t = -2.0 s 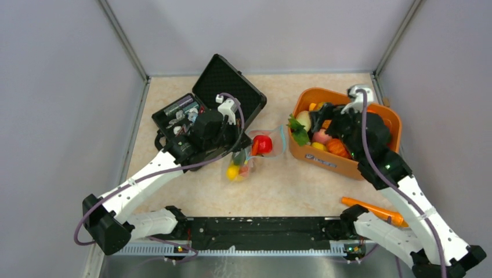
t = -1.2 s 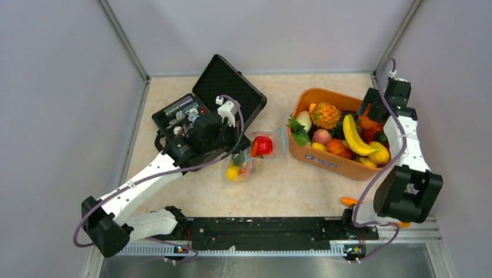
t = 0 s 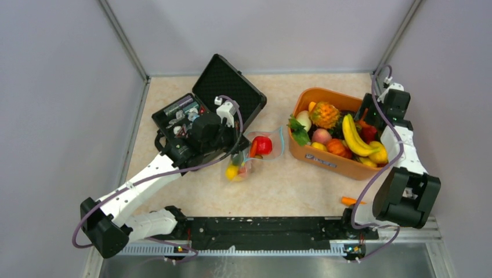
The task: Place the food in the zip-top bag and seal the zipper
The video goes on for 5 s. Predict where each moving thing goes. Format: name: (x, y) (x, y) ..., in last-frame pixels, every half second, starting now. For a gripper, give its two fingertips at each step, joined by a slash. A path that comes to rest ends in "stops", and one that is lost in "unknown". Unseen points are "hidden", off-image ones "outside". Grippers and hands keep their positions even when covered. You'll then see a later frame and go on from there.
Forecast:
clear zip-top bag: (254, 153) (254, 153) (254, 153) (254, 153) (253, 154) (253, 154) (253, 155) (252, 154) (254, 146) (254, 143) (251, 146)
round orange fruit: (368, 118) (367, 112) (330, 105) (299, 125) (271, 144) (269, 144) (264, 151) (263, 152) (261, 145) (256, 144) (248, 151)
red tomato: (262, 145) (262, 146) (262, 146) (262, 146) (261, 146) (261, 146) (261, 145) (262, 144) (264, 135) (263, 132) (260, 138)
dark green vegetable: (238, 159) (238, 159) (238, 159) (238, 159) (238, 159) (238, 159) (238, 159) (238, 157) (244, 146) (247, 141) hidden
robot's left gripper: (251, 144)/(251, 144) (251, 144)/(251, 144) (251, 144)/(251, 144) (251, 144)/(251, 144) (252, 144)/(252, 144) (251, 144)/(251, 144) (252, 144)/(252, 144) (251, 143)/(251, 143) (251, 144)/(251, 144) (236, 135)/(236, 135) (238, 143)/(238, 143)
robot's right gripper: (357, 114)/(374, 119) (355, 107)/(371, 112) (316, 106)/(326, 104) (293, 128)/(298, 121) (264, 148)/(273, 140) (262, 147)/(273, 138) (261, 146)/(275, 136) (278, 137)/(287, 133) (278, 149)/(278, 149) (271, 118)/(271, 118) (270, 128)/(270, 128)

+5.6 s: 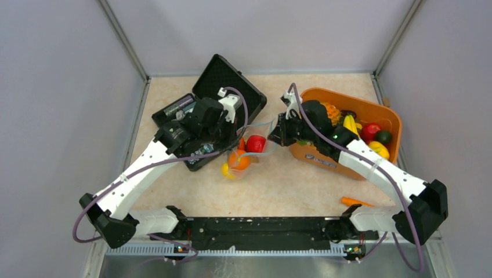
small orange pumpkin: hidden hidden (337, 148) (337, 148) (337, 148) (338, 147) (332, 137) (331, 135) (303, 132) (263, 148) (257, 148)
red tomato: (256, 144) (258, 150) (257, 150) (256, 154) stops
yellow lemon: (228, 170) (227, 169) (226, 168) (224, 163) (223, 162) (223, 162) (223, 161) (223, 161) (224, 161) stops
robot's right gripper: (268, 137)/(269, 137) (270, 133)/(279, 130) (323, 114)/(337, 115) (335, 127)/(351, 130) (328, 143)/(347, 146) (331, 145)/(342, 147) (327, 130)/(338, 132) (328, 132)/(339, 134) (307, 122)/(314, 120) (263, 150)/(269, 144) (254, 148)/(262, 142)

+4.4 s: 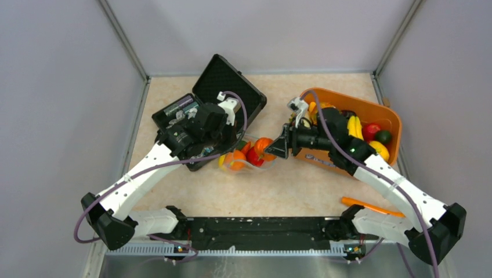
clear zip-top bag: (248, 154) (249, 154) (249, 154) (249, 155) (248, 156) (249, 155) (255, 150) (258, 147) stops
small orange pumpkin: (264, 148) (257, 147) (258, 156) (256, 160) (256, 163) (257, 163) (259, 154) (259, 148) stops
red tomato: (255, 156) (258, 157) (259, 155) (260, 154) (260, 155) (262, 156) (269, 154) stops
yellow lemon: (224, 161) (226, 164) (228, 164) (226, 159) (226, 158) (227, 159) (237, 165) stops
slim red-orange pepper: (246, 148) (248, 150) (248, 149) (249, 148) (249, 149) (250, 151) (248, 163) (246, 167) stops
robot's left gripper: (238, 144)/(238, 144) (240, 145)/(240, 145) (241, 144)/(241, 144) (240, 143)/(240, 143) (240, 143)/(240, 143) (240, 143)/(240, 143) (223, 134)/(240, 141) (223, 142)/(240, 154) (225, 135)/(242, 152) (226, 136)/(239, 154) (235, 142)/(240, 151)
robot's right gripper: (265, 148)/(271, 143) (256, 148)/(263, 141) (252, 150)/(265, 140) (269, 136)/(284, 128) (265, 152)/(276, 143) (267, 144)/(267, 144) (269, 139)/(269, 139) (274, 124)/(274, 124) stops

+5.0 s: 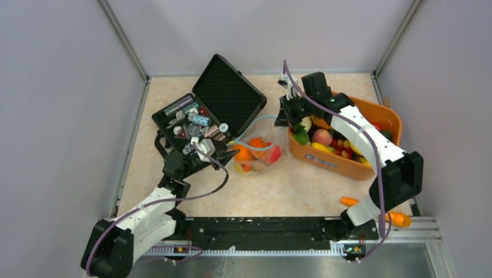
small orange pumpkin: (258, 147) (259, 147) (258, 147) (260, 147) (261, 151) (261, 151) (263, 152) (266, 152) (266, 152) (268, 153) (268, 156)
robot's right gripper: (275, 124)/(275, 124) (275, 124)/(276, 124) (275, 124)/(275, 124) (272, 121)/(280, 113) (251, 140)/(254, 126) (243, 147)/(243, 137) (238, 152)/(238, 144) (235, 149)/(235, 145) (236, 148)/(236, 147) (239, 145)/(239, 144) (242, 144)/(242, 144)

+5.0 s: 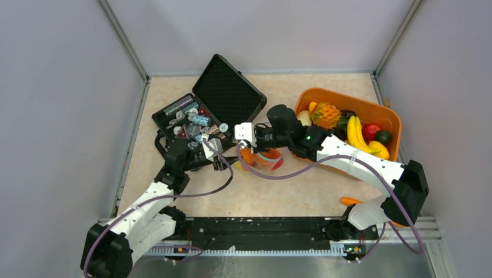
clear zip-top bag: (258, 154) (259, 154) (260, 153) (260, 153) (266, 154) (262, 174) (262, 181) stops
round orange fruit: (247, 156) (247, 156) (247, 155) (247, 153) (251, 154) (251, 172) (254, 183) (252, 184) (248, 184) stops
red tomato: (274, 162) (275, 162) (275, 162) (275, 161) (281, 162) (276, 173) (279, 180) (278, 181) (277, 180) stops
yellow lemon: (241, 164) (241, 164) (241, 163) (239, 159) hidden (242, 186) (243, 193) stops
slim red-orange pepper: (247, 166) (247, 166) (246, 164) (244, 162) hidden (250, 185) (251, 194) stops
robot's left gripper: (239, 145)/(243, 156) (244, 141)/(247, 151) (247, 146)/(247, 146) (242, 141)/(242, 141) (239, 139)/(241, 142) (217, 104)/(236, 116) (239, 132)/(251, 142) (255, 134)/(265, 143) (257, 143)/(267, 155) (260, 142)/(267, 152) (262, 148)/(263, 149)
robot's right gripper: (242, 144)/(242, 144) (239, 146)/(239, 145) (240, 146)/(240, 145) (243, 141)/(243, 141) (249, 143)/(249, 143) (247, 161)/(247, 161) (250, 175)/(250, 174) (247, 178)/(247, 178) (244, 176)/(243, 176) (242, 173)/(242, 173) (242, 172)/(241, 171)

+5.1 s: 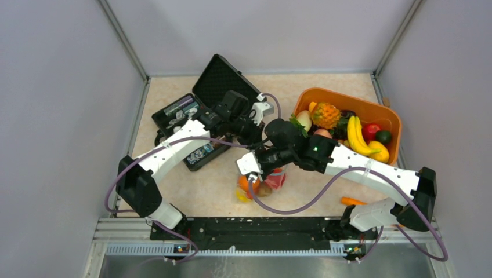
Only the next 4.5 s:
clear zip-top bag: (261, 180) (261, 172) (259, 160) (259, 160) (259, 158) (258, 157) (259, 159) (261, 161) (263, 163) (265, 161)
round orange fruit: (248, 182) (250, 176) (254, 169) (254, 168) (253, 168) (251, 168) (257, 168) (267, 167) (276, 167) (279, 163)
small orange pumpkin: hidden hidden (259, 148) (259, 147) (258, 147) (254, 148) (254, 155) (258, 164) (261, 173) (264, 169)
red tomato: (275, 178) (274, 169) (273, 154) (273, 153) (271, 152) (267, 151) (263, 153) (258, 154) (253, 156) (252, 154)
yellow lemon: (242, 195) (245, 189) (247, 181) (247, 181) (247, 181) (247, 180) (245, 178) (242, 174) (239, 169) (241, 170)
dark green vegetable: hidden hidden (246, 157) (246, 157) (245, 157) hidden hidden hidden hidden (254, 175)
slim red-orange pepper: (251, 194) (252, 190) hidden hidden hidden hidden hidden hidden (265, 163) hidden
robot's left gripper: (263, 148)/(263, 148) (262, 143)/(262, 143) (257, 135)/(257, 135) (256, 134)/(256, 134) (255, 134)/(255, 134) (253, 134)/(255, 134) (233, 120)/(251, 131) (234, 136)/(245, 155) (244, 151)/(248, 175) (244, 143)/(248, 158)
robot's right gripper: (242, 171)/(241, 171) (239, 176)/(239, 152) (268, 138)/(285, 133) (271, 145)/(288, 143) (279, 139)/(292, 139) (277, 145)/(277, 145) (270, 131)/(270, 131) (260, 141)/(260, 141) (254, 144)/(254, 144) (253, 144)/(253, 144)

